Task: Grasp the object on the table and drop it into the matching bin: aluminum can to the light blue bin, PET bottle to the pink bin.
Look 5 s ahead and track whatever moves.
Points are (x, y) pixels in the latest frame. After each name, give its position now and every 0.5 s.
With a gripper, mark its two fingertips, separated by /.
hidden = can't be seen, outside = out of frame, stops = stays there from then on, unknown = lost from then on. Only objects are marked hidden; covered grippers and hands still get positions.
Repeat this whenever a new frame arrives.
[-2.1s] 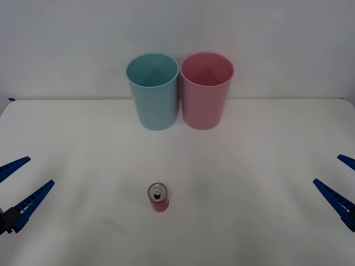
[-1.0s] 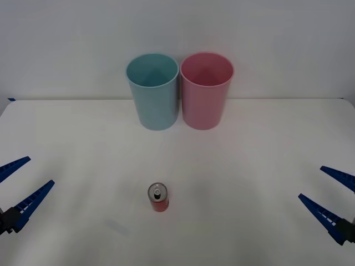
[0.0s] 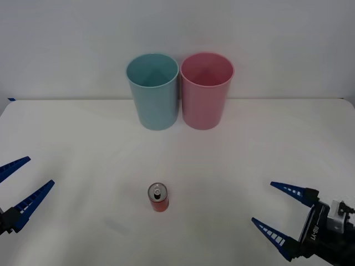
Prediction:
red aluminum can: (159, 197) (159, 197) (159, 197) (159, 197) (159, 197) (159, 197) (159, 197) (159, 197) (160, 194) (165, 191) (177, 182)
robot's right gripper: (257, 219)/(274, 186) (230, 218)/(247, 185) (209, 210)/(226, 180) (191, 208)/(207, 178) (172, 207)/(188, 177) (157, 207)/(175, 178) (147, 209)/(165, 179) (143, 204)/(160, 178) (151, 192)/(154, 188) (155, 189)/(156, 187) (167, 178)/(169, 176)

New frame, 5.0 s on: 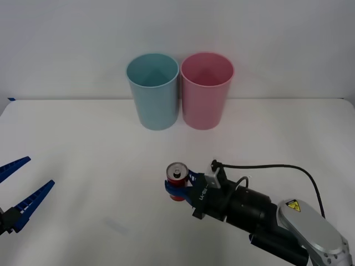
red aluminum can: (177, 182) (196, 151) (206, 107) (202, 66) (185, 42) (165, 39) (150, 37) hidden hidden hidden hidden
robot's right gripper: (167, 178)/(169, 176) (183, 147)/(185, 145) (195, 99)/(197, 98) (194, 55)/(196, 54) (173, 32)/(176, 31) (151, 30)/(153, 29) (140, 31)/(143, 30) (136, 33)/(149, 28) (131, 38)/(162, 27) (153, 47)/(183, 33) (192, 81)/(222, 62)

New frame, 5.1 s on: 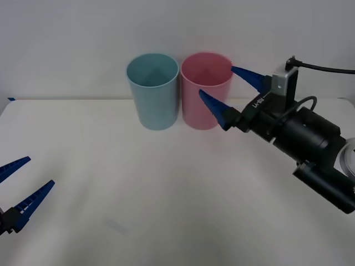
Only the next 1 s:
robot's right gripper: (198, 87)/(227, 67) (241, 127)/(267, 101) (279, 167)/(304, 136)

